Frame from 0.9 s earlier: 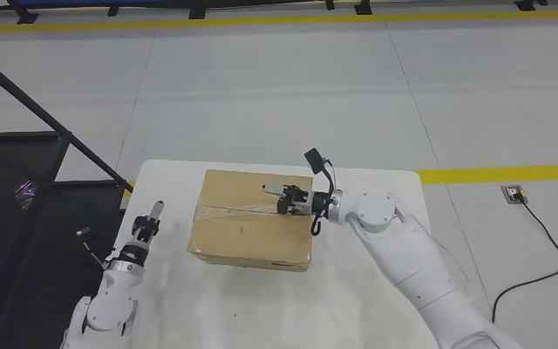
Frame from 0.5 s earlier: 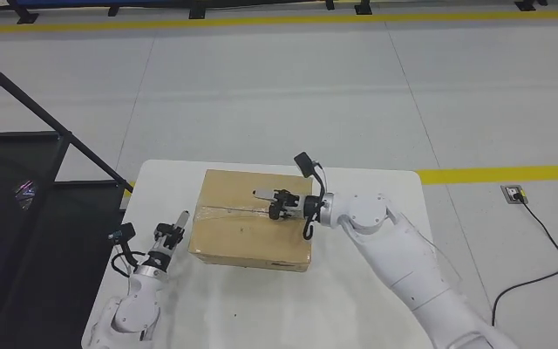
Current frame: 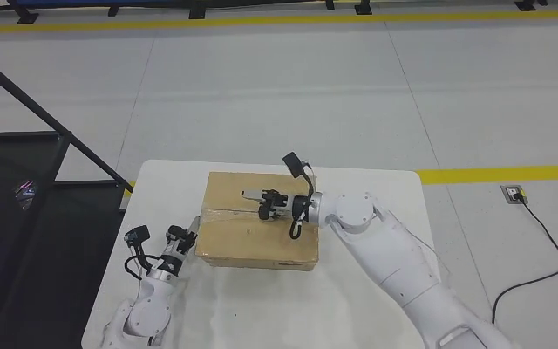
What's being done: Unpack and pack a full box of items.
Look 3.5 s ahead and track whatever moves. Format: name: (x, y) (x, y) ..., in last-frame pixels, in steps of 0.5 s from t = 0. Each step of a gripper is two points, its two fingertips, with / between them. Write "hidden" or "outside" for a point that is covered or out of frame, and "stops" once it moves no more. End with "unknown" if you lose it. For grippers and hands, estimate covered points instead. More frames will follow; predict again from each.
robot's left gripper: (177, 229)/(202, 217) (182, 231)/(206, 220) (169, 234)/(190, 221) (154, 238)/(171, 222) (161, 236)/(178, 221) (166, 235)/(185, 220) stops
robot's right gripper: (243, 192)/(262, 210) (228, 195)/(249, 213) (200, 194)/(228, 213) (184, 197)/(214, 218) (193, 202)/(224, 219) (218, 193)/(243, 210) (236, 190)/(256, 208) (257, 191)/(277, 210)

